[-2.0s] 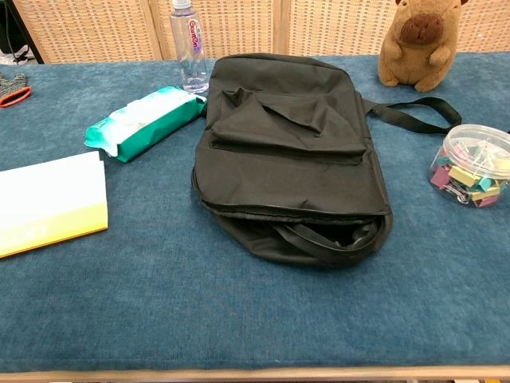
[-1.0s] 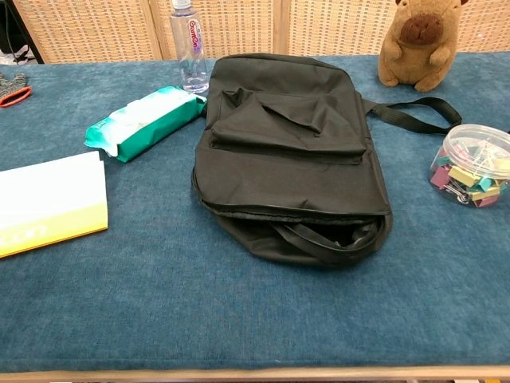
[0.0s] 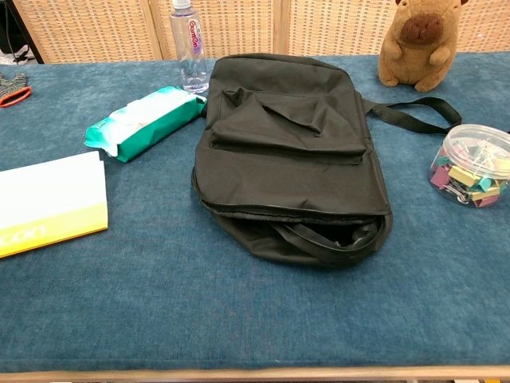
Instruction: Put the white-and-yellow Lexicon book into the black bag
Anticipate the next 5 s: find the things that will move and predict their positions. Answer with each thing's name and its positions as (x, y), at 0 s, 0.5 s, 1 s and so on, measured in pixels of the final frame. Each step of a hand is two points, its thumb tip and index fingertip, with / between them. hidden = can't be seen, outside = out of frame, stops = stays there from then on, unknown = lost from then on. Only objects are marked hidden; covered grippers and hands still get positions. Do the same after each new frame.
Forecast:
white-and-yellow Lexicon book: (29, 204) (34, 199) (39, 192) (41, 188) (45, 182) (53, 167) (53, 125) (40, 114) (33, 109) (30, 99) (30, 97)
right robot hand: outside outside outside outside outside outside (508, 164)/(448, 64) (400, 217)/(341, 121) (316, 227)/(268, 136) (293, 229)/(248, 148) (293, 219)/(267, 165)

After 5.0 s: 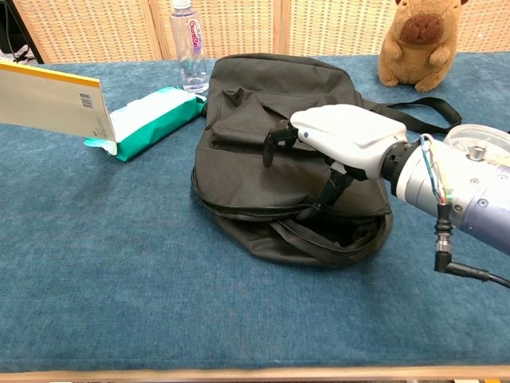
white-and-yellow Lexicon book: (30, 97) (36, 99) (47, 96) (72, 94) (125, 90) (182, 86) (190, 121) (229, 155) (259, 162) (271, 156) (278, 146)
black backpack: (292, 160) (292, 159) (293, 158) (295, 153) (297, 147) (297, 146) (297, 146) (298, 143) (300, 138) (301, 134) (301, 131)
left robot hand: outside outside outside outside (40, 41)/(35, 26) (105, 36)/(111, 31) (134, 91)/(143, 86) (180, 154)/(193, 148) (224, 177)/(246, 168) (246, 171)/(263, 163) (263, 165)/(272, 159)
right robot hand: (293, 219)/(267, 165) (296, 181)/(277, 155) (294, 133)/(281, 104) (304, 89)/(296, 59) (318, 69)/(312, 35) (316, 68)/(311, 32) (314, 66)/(310, 29) (315, 59)/(309, 23) (324, 49)/(319, 14) (330, 41)/(326, 7) (332, 35)/(330, 2)

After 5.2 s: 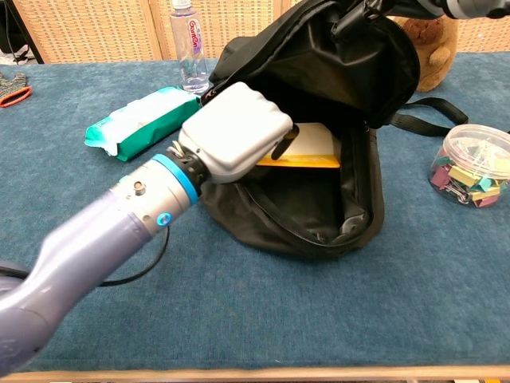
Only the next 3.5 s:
white-and-yellow Lexicon book: (280, 142) (286, 139) (289, 142) (289, 150) (290, 151) (288, 157) (285, 169) (287, 174)
black backpack: (301, 129) (303, 127) (305, 127) (306, 125) (308, 126) (305, 139) (297, 157) (294, 161)
left robot hand: (269, 163)/(275, 157) (278, 164)/(293, 150) (270, 181)/(309, 131) (239, 201)/(303, 110) (147, 180)/(202, 69) (65, 156)/(110, 36) outside outside
right robot hand: (333, 33)/(331, 0) (328, 29)/(328, 0) (330, 24)/(331, 0) (335, 13)/(336, 0) (348, 17)/(344, 0) (342, 68)/(331, 34) (308, 178)/(279, 119) (288, 257)/(237, 168)

